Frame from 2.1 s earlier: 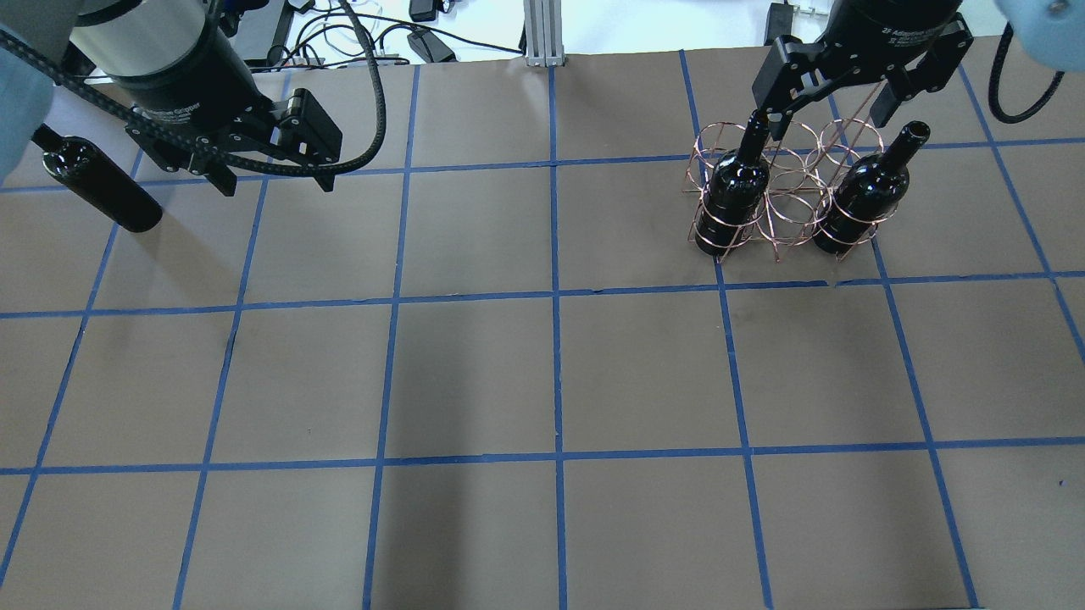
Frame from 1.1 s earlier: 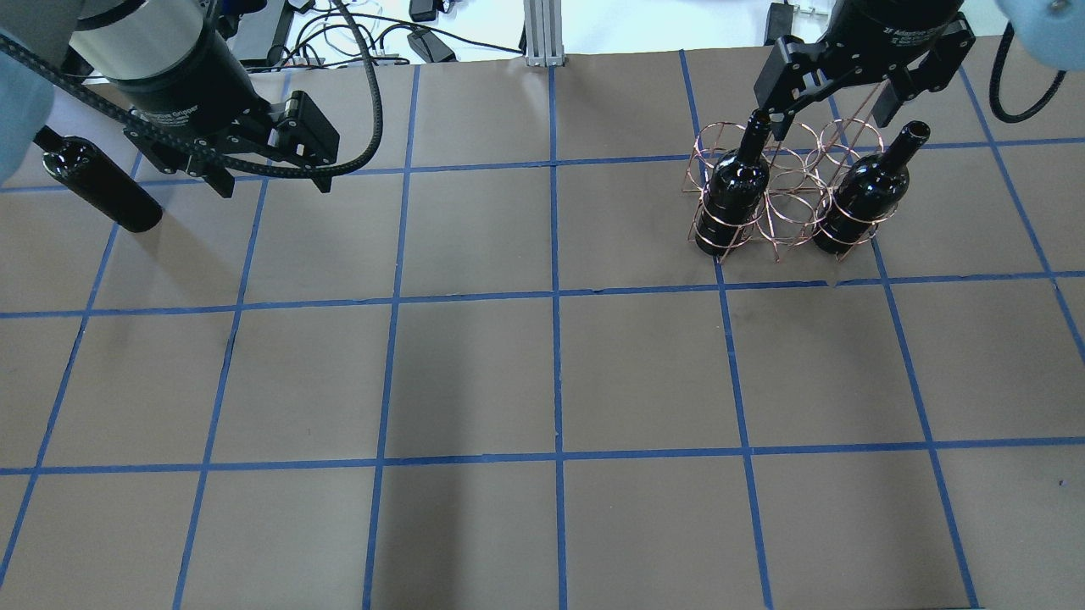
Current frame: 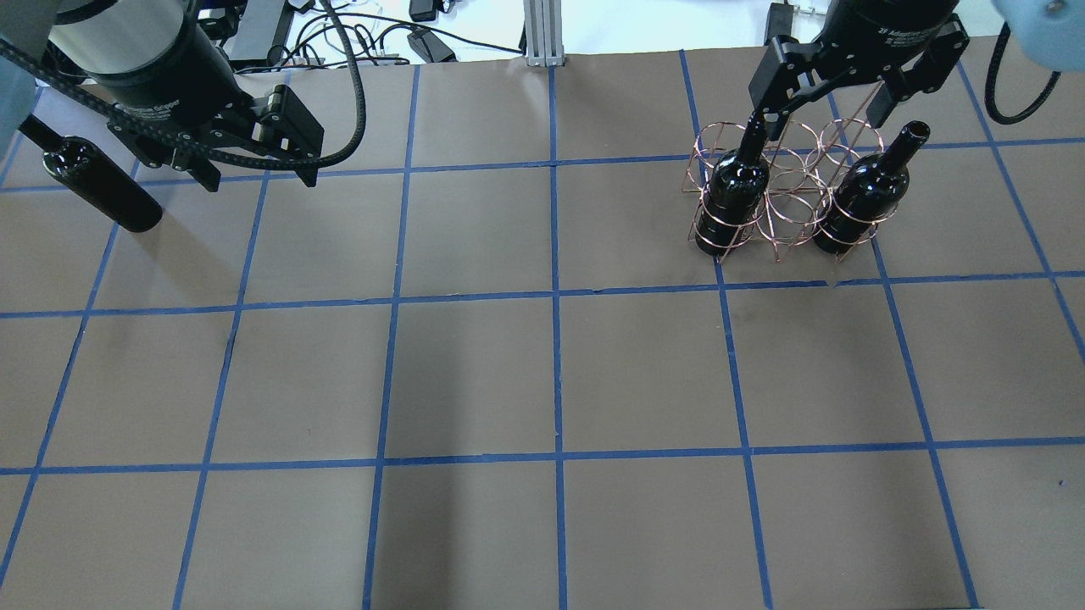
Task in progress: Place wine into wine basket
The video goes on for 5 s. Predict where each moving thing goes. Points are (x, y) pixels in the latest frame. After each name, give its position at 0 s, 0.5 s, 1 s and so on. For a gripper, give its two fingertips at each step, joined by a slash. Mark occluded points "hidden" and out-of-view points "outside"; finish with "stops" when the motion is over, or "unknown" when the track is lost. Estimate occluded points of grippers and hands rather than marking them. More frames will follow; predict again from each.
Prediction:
dark wine bottle: (97, 178) (97, 178) (97, 178) (97, 178) (97, 178) (97, 178) (97, 178) (97, 178) (95, 177) (119, 167) (200, 159)
robot's left gripper: (221, 185)/(310, 180) (92, 168)/(176, 168) outside/(54, 144) outside/(21, 125) outside/(39, 128) outside/(57, 120) (9, 127)/(64, 124) (23, 132)/(62, 131) (37, 136)/(58, 135) (49, 118)/(71, 117) (139, 105)/(163, 101)

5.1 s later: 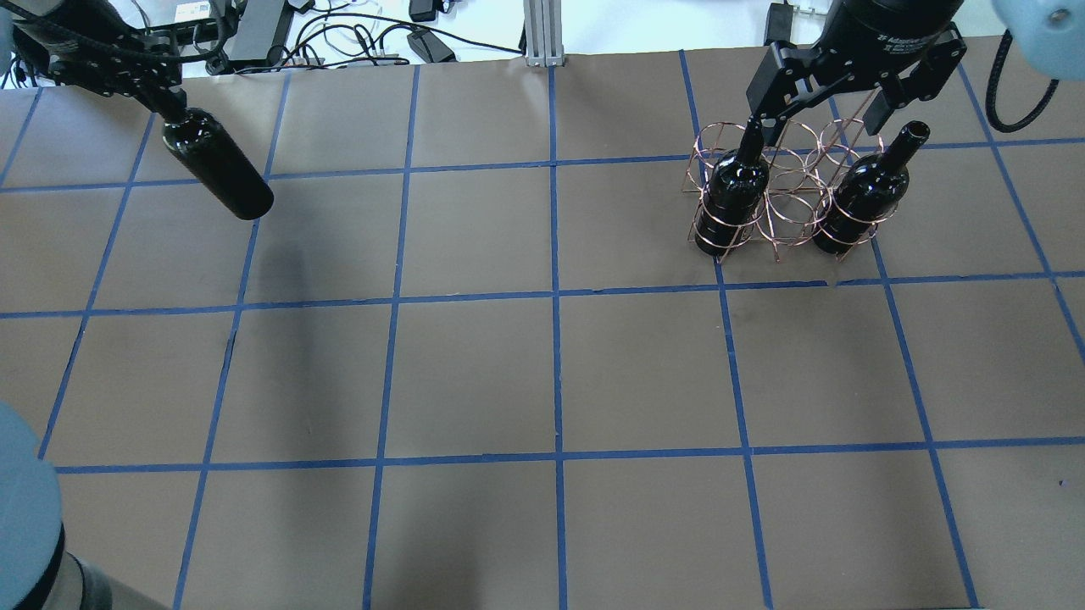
dark wine bottle: (212, 158) (322, 192) (375, 244) (382, 262) (391, 276) stops
robot's left gripper: (155, 106)/(179, 102) (273, 139)/(298, 133) (335, 198)/(361, 191) (349, 227)/(375, 220) (358, 239)/(383, 232) (356, 245)/(392, 236) (326, 210)/(402, 188) (208, 141)/(296, 126) (91, 155)/(182, 152) (39, 168)/(128, 166) (38, 171)/(126, 169)
robot's right gripper: (771, 138)/(865, 128) (771, 138)/(865, 128) (771, 138)/(865, 128) (771, 138)/(865, 128) (771, 138)/(865, 128) (771, 138)/(865, 128) (771, 138)/(865, 128) (741, 124)/(837, 124) (574, 113)/(665, 126) (424, 151)/(505, 168) (354, 208)/(424, 225)

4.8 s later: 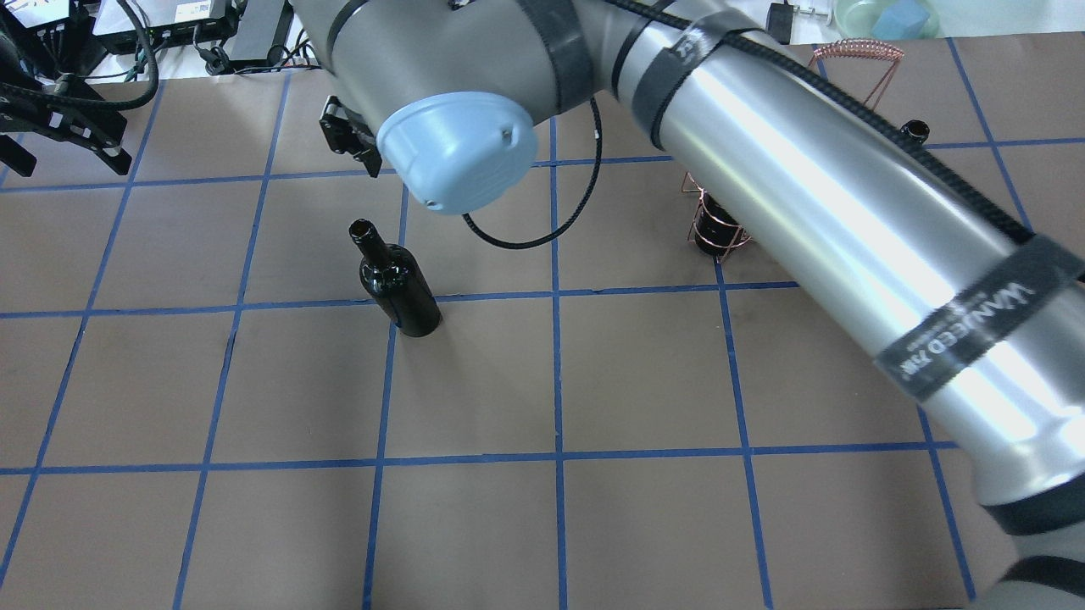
dark wine bottle: (397, 283) (397, 283) (397, 283) (397, 283) (393, 282) (407, 274) (516, 249) (660, 227) (751, 198) (833, 165) (834, 150)
robot's left gripper: (38, 171)/(125, 169) (39, 174)/(127, 172) (22, 174)/(112, 172) outside/(83, 173) outside/(58, 176) outside/(24, 181) outside/(19, 182) outside/(22, 185) outside/(23, 187) outside/(58, 184) (82, 182)/(175, 168)
robot's right gripper: (373, 181)/(448, 201) (343, 230)/(411, 243) (343, 239)/(406, 245) (353, 238)/(391, 242) (359, 239)/(386, 241) (371, 228)/(399, 230) (491, 191)/(521, 193) (670, 149)/(703, 148) (823, 110)/(855, 104) (865, 85)/(896, 80) (862, 68)/(892, 62)

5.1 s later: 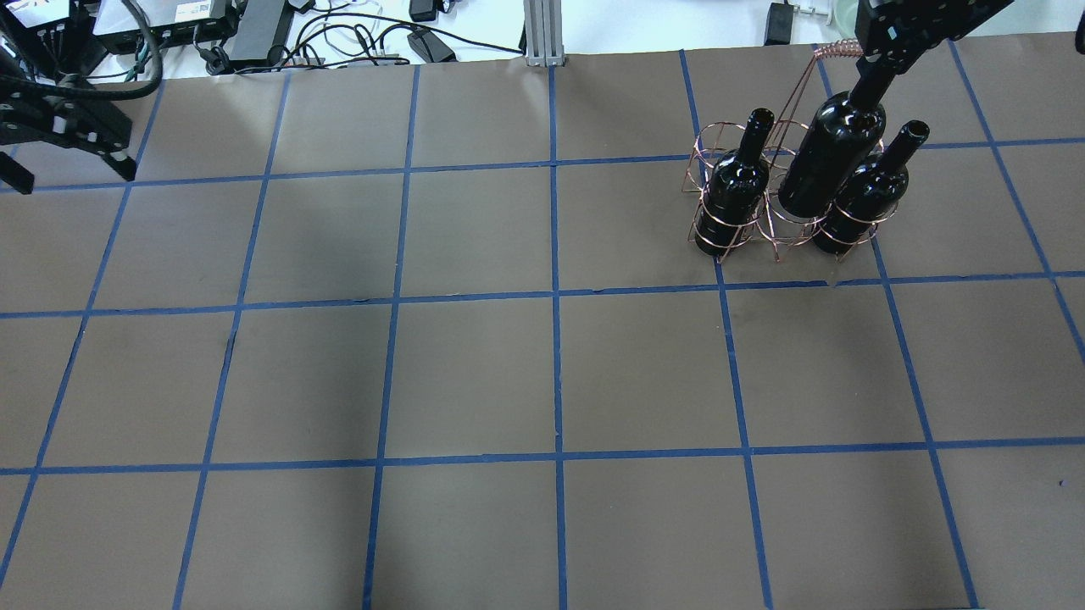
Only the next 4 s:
dark wine bottle: (834, 147) (828, 143) (824, 141) (816, 160) (803, 181) (802, 185) (800, 195) stops
robot's left gripper: (103, 181)/(196, 166) (206, 180)/(297, 163) (240, 183)/(330, 165) (239, 183)/(329, 173) (236, 193)/(326, 184) (229, 192)/(319, 184) (231, 192)/(321, 184) (235, 195)/(325, 187) (215, 199)/(308, 194)
robot's right gripper: (860, 67)/(890, 62) (856, 64)/(884, 58) (853, 68)/(881, 62) (842, 89)/(869, 83) (827, 117)/(852, 111) (814, 119)/(863, 108) (830, 99)/(914, 88) (826, 145)/(928, 141) (821, 161)/(926, 160)

